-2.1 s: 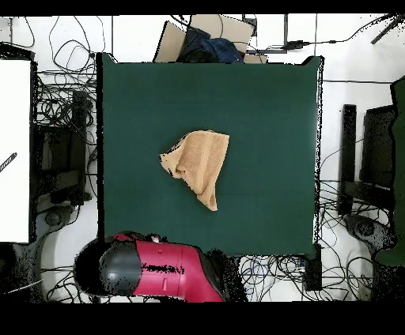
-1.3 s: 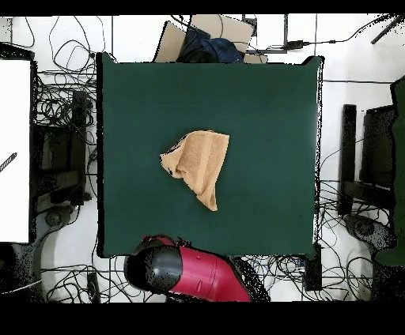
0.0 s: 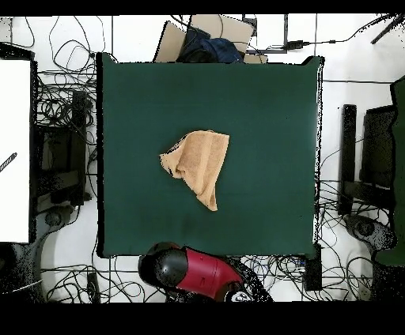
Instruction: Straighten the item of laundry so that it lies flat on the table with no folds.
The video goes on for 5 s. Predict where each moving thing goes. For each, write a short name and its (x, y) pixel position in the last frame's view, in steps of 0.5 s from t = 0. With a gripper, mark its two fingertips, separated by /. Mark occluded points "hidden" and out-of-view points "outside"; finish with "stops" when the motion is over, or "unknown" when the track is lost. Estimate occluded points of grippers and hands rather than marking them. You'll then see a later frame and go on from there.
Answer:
gripper: (166, 252)/(178, 254) (164, 258)/(177, 260) (160, 259)/(172, 260) (160, 253)/(172, 254) (162, 240)/(175, 241) (164, 230)/(176, 231) (163, 227)/(175, 228) (162, 226)/(174, 227) (156, 230)/(168, 230) (153, 225)/(166, 225) (155, 222)/(167, 223)

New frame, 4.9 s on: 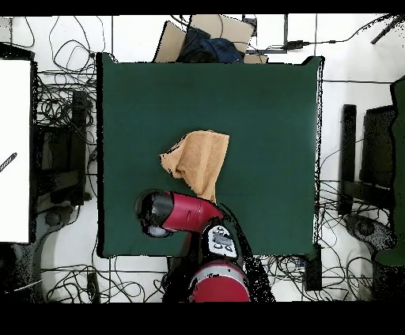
gripper: (155, 222)/(167, 223) (154, 221)/(166, 222) (152, 220)/(164, 220) (152, 213)/(164, 213) (152, 207)/(165, 208) (157, 190)/(169, 190) (159, 176)/(171, 176) (159, 176)/(171, 176) (154, 178)/(167, 177) (146, 178)/(159, 177) (143, 193)/(157, 192)

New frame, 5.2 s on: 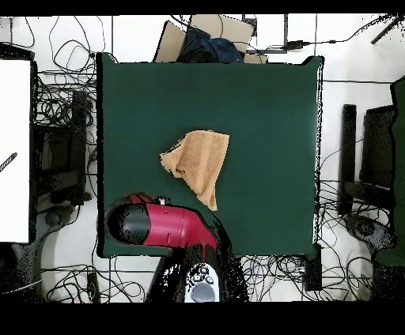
gripper: (145, 199)/(158, 199) (158, 204)/(171, 205) (160, 208)/(173, 209) (159, 208)/(171, 209) (154, 205)/(167, 206) (154, 199)/(167, 200) (155, 188)/(168, 188) (156, 184)/(169, 185) (156, 181)/(168, 182) (152, 171)/(165, 172) (154, 169)/(166, 170)

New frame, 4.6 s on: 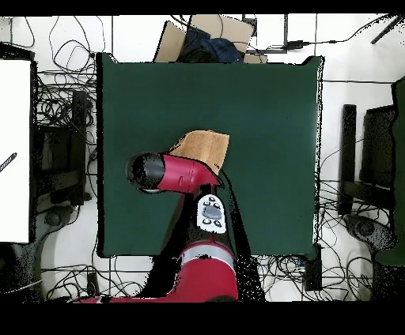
gripper: (152, 169)/(165, 170) (155, 170)/(168, 171) (158, 172)/(170, 173) (156, 173)/(168, 174) (156, 172)/(168, 174) (148, 171)/(160, 172) (144, 161)/(157, 162) (152, 156)/(164, 157) (159, 156)/(171, 158) stops

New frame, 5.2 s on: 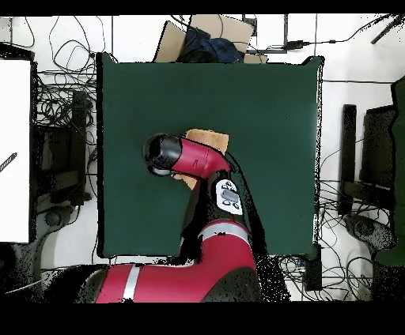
gripper: (158, 156)/(170, 157) (157, 157)/(169, 159) (157, 157)/(169, 159) (157, 157)/(169, 159) (156, 157)/(168, 159) (162, 159)/(162, 159) (159, 160)/(159, 160) (156, 160)/(161, 160) (153, 159)/(165, 161) (156, 159)/(168, 161) (157, 160)/(168, 163)

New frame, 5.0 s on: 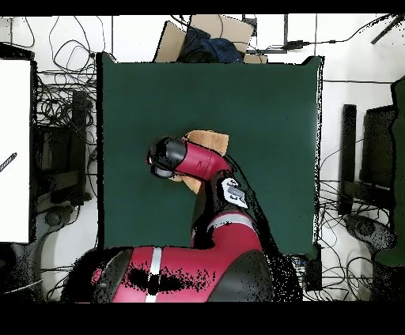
gripper: (157, 160)/(168, 162) (156, 160)/(168, 162) (161, 162)/(161, 162) (159, 163)/(159, 163) (157, 167)/(159, 167) (152, 167)/(163, 168) (151, 166)/(163, 168) (150, 162)/(162, 163) (158, 161)/(169, 164) stops

